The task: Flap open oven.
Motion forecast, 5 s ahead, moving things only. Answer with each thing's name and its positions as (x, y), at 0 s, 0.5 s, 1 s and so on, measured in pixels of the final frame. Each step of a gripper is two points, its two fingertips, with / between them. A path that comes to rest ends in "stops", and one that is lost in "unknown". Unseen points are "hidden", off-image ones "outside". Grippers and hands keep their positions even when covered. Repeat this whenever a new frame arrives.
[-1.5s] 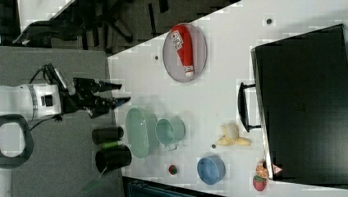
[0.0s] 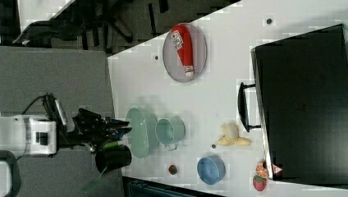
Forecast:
oven door with black handle: (257, 106) (257, 106) (257, 106) (257, 106) (257, 106) (257, 106) (254, 106) (250, 106) (248, 106) stops
black robot gripper: (129, 123)/(132, 129) (168, 120)/(172, 124) (207, 117)/(212, 120) (225, 114)/(231, 116) (237, 111)/(243, 112) (248, 109)/(255, 108) (246, 106)/(252, 106) (239, 105)/(243, 105) (233, 105)/(237, 106) (233, 112)/(237, 112) (227, 111)/(230, 111)

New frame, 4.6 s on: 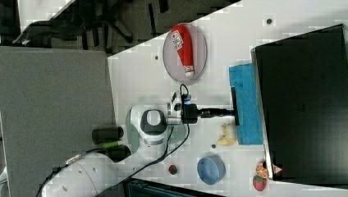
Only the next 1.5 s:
black robot gripper: (233, 113)/(237, 113) (226, 111)/(229, 111) (209, 108)/(212, 109) (160, 103)/(163, 107)

